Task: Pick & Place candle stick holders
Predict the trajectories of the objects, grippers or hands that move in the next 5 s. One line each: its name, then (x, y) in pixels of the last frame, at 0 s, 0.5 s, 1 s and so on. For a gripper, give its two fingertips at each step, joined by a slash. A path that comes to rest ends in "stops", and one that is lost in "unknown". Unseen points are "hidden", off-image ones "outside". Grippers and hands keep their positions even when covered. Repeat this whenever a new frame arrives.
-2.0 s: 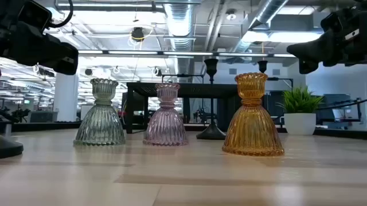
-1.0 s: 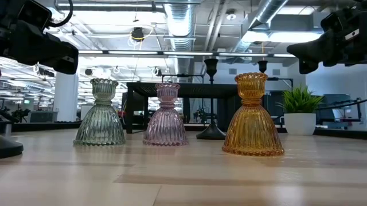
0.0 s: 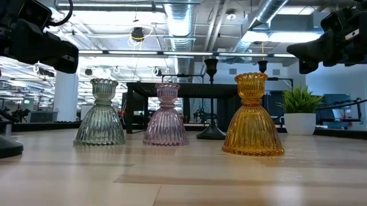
robot's left gripper: (67, 49)/(66, 49) (72, 22)/(71, 22) (72, 21)/(72, 20) (81, 26)/(81, 26) (98, 43)/(98, 43) stops
robot's right gripper: (287, 51)/(287, 51) (287, 51)/(287, 51) (287, 51)/(287, 51) (287, 50)/(287, 50) (287, 50)/(287, 50) (287, 50)/(287, 50) (285, 53)/(285, 53) (286, 45)/(286, 45) (287, 30)/(287, 30) (281, 19)/(281, 19) (279, 6)/(279, 6)

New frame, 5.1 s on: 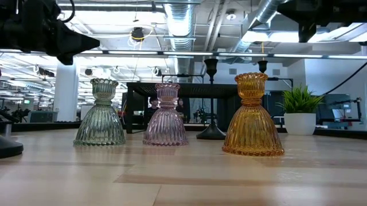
robot's left gripper: (99, 45)/(99, 45) (101, 53)/(101, 53) (102, 64)/(102, 64) stops
robot's right gripper: (277, 9)/(277, 9) (269, 27)/(269, 27) (263, 40)/(263, 40) (259, 69)/(259, 69) (262, 74)/(263, 74) (260, 73)/(268, 76) (263, 76)/(269, 78) (254, 81)/(260, 83) (255, 84)/(258, 85) (252, 78)/(252, 78) (254, 84)/(254, 84)

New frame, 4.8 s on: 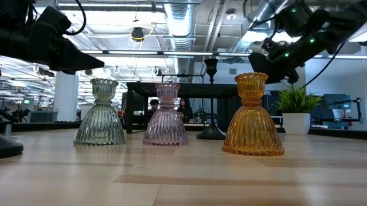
black metal candlestick holder: (263, 98) (263, 98) (263, 98) (263, 98) (263, 98) (263, 98) (262, 98) (261, 93) (243, 78) (225, 62) (214, 55)
robot's right gripper: (251, 85)/(251, 85) (255, 86)/(259, 86) (251, 87)/(262, 88) (245, 85)/(255, 88) (255, 98)/(266, 101) (251, 89)/(263, 91) (253, 86)/(259, 86) (256, 82)/(257, 82) (242, 35)/(242, 35) (214, 36)/(214, 36) (209, 48)/(209, 48)

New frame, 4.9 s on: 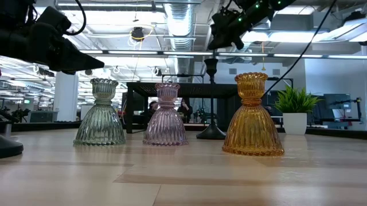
robot's left gripper: (103, 66)/(103, 66) (103, 66)/(103, 66) (103, 66)/(103, 66) (103, 66)/(103, 66) (103, 66)/(103, 66) (103, 66)/(103, 66) (103, 66)/(103, 66) (103, 66)/(103, 66) (102, 65)/(102, 64) (32, 31)/(32, 31) (5, 47)/outside
robot's right gripper: (208, 48)/(208, 48) (209, 49)/(210, 49) (212, 35)/(216, 38) (250, 10)/(252, 16) (282, 5)/(280, 11) (273, 37)/(271, 41) (265, 50)/(263, 54) (250, 67)/(248, 71) (247, 82)/(245, 86) (246, 81)/(244, 84) (244, 78)/(243, 82)

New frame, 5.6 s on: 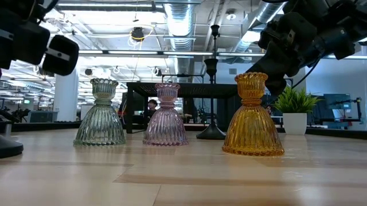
black metal candlestick holder: (2, 94) (2, 94) (3, 94) (4, 94) (5, 94) (5, 94) (20, 79) (43, 61) (74, 44) (114, 15) (134, 7)
green glass candle holder: (101, 113) (101, 113) (101, 113) (101, 113) (101, 113) (101, 113) (101, 113) (101, 113) (105, 113) (119, 113) (119, 113)
robot's left gripper: (8, 20)/outside (18, 27)/outside (17, 29)/outside outside outside outside (42, 13)/(37, 10) (71, 14)/(69, 12) (91, 21)/(91, 20) outside outside

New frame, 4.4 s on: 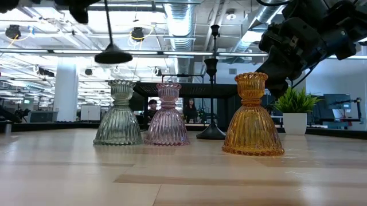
black metal candlestick holder: (110, 17) (130, 9) (148, 30) (159, 50) (160, 57) stops
robot's left gripper: outside outside (152, 27)/(153, 26) (163, 47)/(163, 47) (162, 57)/(162, 56) (161, 60)/(162, 60) (161, 60)/(164, 58) (158, 53)/(164, 49) (147, 30)/(150, 24) (139, 14)/(139, 14) (112, 29)/(112, 29)

